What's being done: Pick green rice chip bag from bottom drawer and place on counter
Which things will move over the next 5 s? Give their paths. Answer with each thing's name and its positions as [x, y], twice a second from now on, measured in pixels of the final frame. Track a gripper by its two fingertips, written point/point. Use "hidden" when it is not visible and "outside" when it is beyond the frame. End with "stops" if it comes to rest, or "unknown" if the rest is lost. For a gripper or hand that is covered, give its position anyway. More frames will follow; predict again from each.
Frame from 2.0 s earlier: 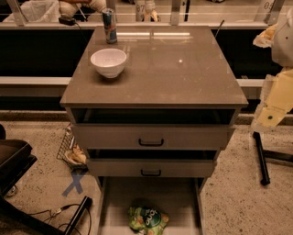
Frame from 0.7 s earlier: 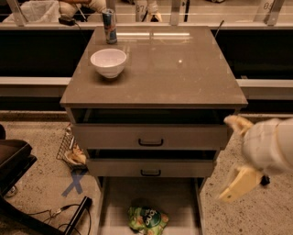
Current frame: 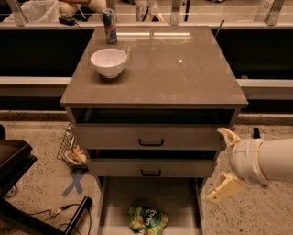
robot gripper: [218, 129]/[206, 198] [214, 132]/[200, 199] [197, 144]/[181, 203] [183, 156]/[167, 208] [181, 163]/[166, 212] [176, 168]/[162, 215] [166, 168]/[152, 213] [163, 178]/[149, 221] [160, 188]/[147, 229] [156, 196]/[144, 233] [151, 199]/[140, 233]

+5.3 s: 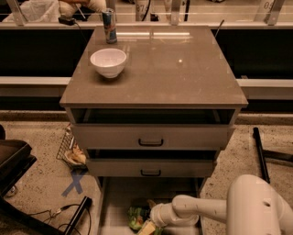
green rice chip bag: [147, 221] [145, 224] [143, 226] [143, 228] [143, 228] [149, 227] [159, 227] [172, 223] [178, 217] [181, 210] [184, 203]
robot gripper: [148, 201]/[138, 233] [143, 207]/[136, 230] [140, 212]/[135, 227] [139, 216]/[136, 226] [139, 216]/[136, 226] [144, 214]/[142, 223] [153, 214]/[152, 222] [166, 209]/[164, 216] [172, 201]/[170, 209] [175, 193]/[173, 201] [178, 185]/[175, 193]

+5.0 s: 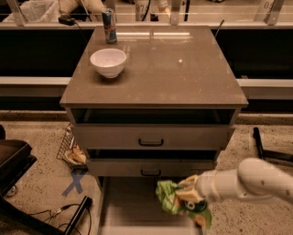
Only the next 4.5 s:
green rice chip bag: [184, 203] [195, 187] [202, 163] [206, 148] [214, 130] [223, 109] [219, 89] [211, 84] [209, 83] [208, 83]
robot gripper: [178, 185]/[175, 193] [188, 167]/[185, 175] [195, 141]/[191, 150] [198, 125]/[194, 134] [204, 106]/[200, 116] [211, 87]/[208, 97] [207, 69]/[205, 78] [199, 66]/[197, 76] [196, 66]/[193, 75] [195, 66]/[193, 75]

